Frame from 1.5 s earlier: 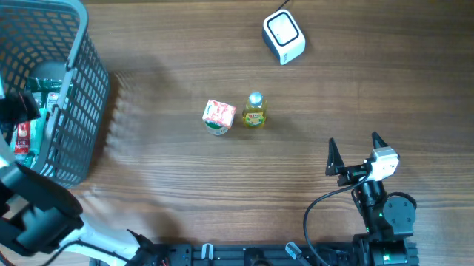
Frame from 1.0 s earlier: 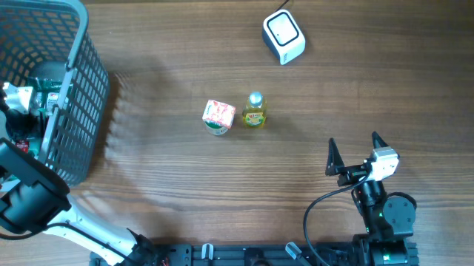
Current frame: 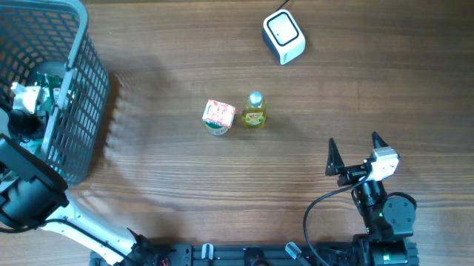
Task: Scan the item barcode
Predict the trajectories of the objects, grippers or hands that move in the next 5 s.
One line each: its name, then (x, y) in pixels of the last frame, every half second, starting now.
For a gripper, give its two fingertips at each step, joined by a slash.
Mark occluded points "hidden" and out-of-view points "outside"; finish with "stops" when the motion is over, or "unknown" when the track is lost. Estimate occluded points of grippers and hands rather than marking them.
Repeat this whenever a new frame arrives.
green and white plastic pouch: (37, 118) (42, 86) (47, 54) (108, 59) (157, 78) (164, 95) (164, 108) stops
red stick sachet: hidden hidden hidden (9, 16) hidden hidden hidden (156, 104) stops
grey plastic basket: (41, 92) (41, 92) (41, 92) (41, 92) (41, 92) (41, 92) (41, 92) (41, 92) (41, 92) (36, 90) (32, 89)
robot's left gripper: (48, 129)/(55, 129) (58, 113)/(59, 113) (31, 32)/(33, 33) (123, 64)/(125, 64) (154, 79)/(155, 79) (167, 96)/(168, 96) (161, 108)/(175, 108) (149, 112)/(176, 113) (135, 103)/(170, 95) (114, 106)/(146, 93) (105, 96)/(128, 87)

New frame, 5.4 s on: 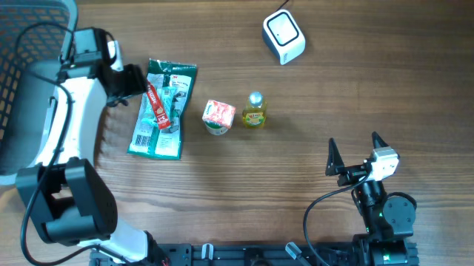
robot's left gripper: (123, 92)/(145, 84) (98, 35)/(139, 26) (80, 52)/(126, 41) (84, 63)/(128, 52) stops
robot's right gripper: (331, 140)/(371, 133) (331, 140)/(371, 133) (331, 140)/(371, 133) (331, 140)/(371, 133) (331, 140)/(371, 133) (327, 141)/(357, 137) (354, 125)/(391, 129) (315, 95)/(333, 100) (250, 90)/(285, 103) (245, 93)/(268, 123) (248, 86)/(263, 119)

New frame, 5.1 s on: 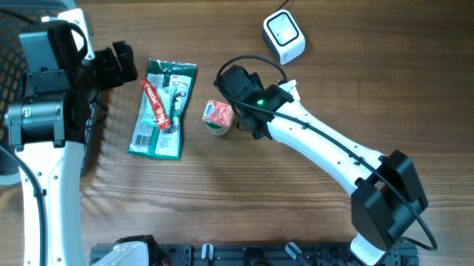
robot's right gripper: (248, 86)/(263, 119) (251, 100)/(262, 118) (251, 101)/(266, 106) (252, 110)/(265, 103) (247, 114)/(279, 101) (246, 76)/(286, 75) (248, 81)/(289, 82) (249, 82)/(289, 82) (248, 82)/(289, 83) (250, 81)/(290, 82) (247, 87)/(286, 87)

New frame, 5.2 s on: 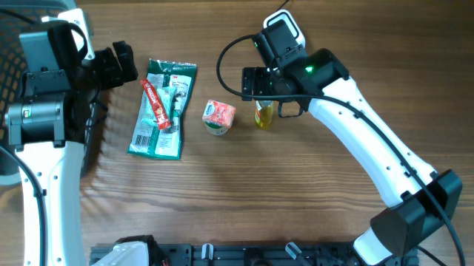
small bottle of yellow liquid: (264, 112) (264, 112) (264, 112) (264, 112) (264, 112) (264, 112) (264, 112) (264, 112) (267, 111) (267, 117) (256, 135)
robot's right gripper: (247, 86)/(286, 86) (247, 75)/(288, 73) (249, 76)/(290, 74) (249, 76)/(290, 74) (250, 78)/(291, 76) (251, 88)/(290, 86) (248, 97)/(285, 96) (250, 104)/(280, 105) (258, 105)/(272, 105) (281, 95)/(293, 96) (264, 128)/(270, 127)

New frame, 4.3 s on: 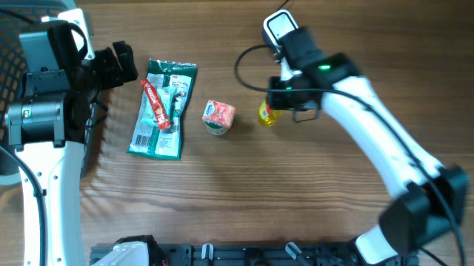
small bottle of yellow liquid: (272, 109) (261, 127) (250, 146) (248, 152) (249, 159) (252, 166) (252, 166) (252, 165) (252, 164) (256, 151) (264, 130)
robot's right gripper: (268, 100)/(283, 101) (266, 108)/(274, 107) (261, 137)/(264, 136) (262, 140)/(264, 140) (264, 147)/(266, 148) (266, 153)/(267, 153) (266, 153)/(267, 153) (265, 152)/(267, 152) (265, 152)/(267, 151) (265, 151)/(266, 150) (262, 133)/(267, 132)

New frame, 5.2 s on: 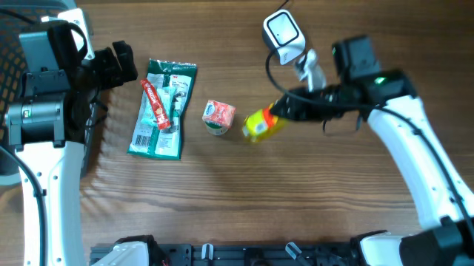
small bottle of yellow liquid: (267, 121) (279, 64) (289, 17) (286, 16) (294, 16) (322, 20) (345, 63) (367, 106) (358, 158) (356, 168) (356, 168)
robot's right gripper: (273, 108)/(283, 109) (287, 25)/(305, 20) (270, 18)/(281, 10) (266, 22)/(275, 14) (274, 22)/(284, 13) (321, 19)/(340, 12) (373, 77)/(389, 82) (361, 86)/(386, 92) (367, 81)/(406, 90) (341, 162)/(374, 179) (327, 176)/(348, 190)

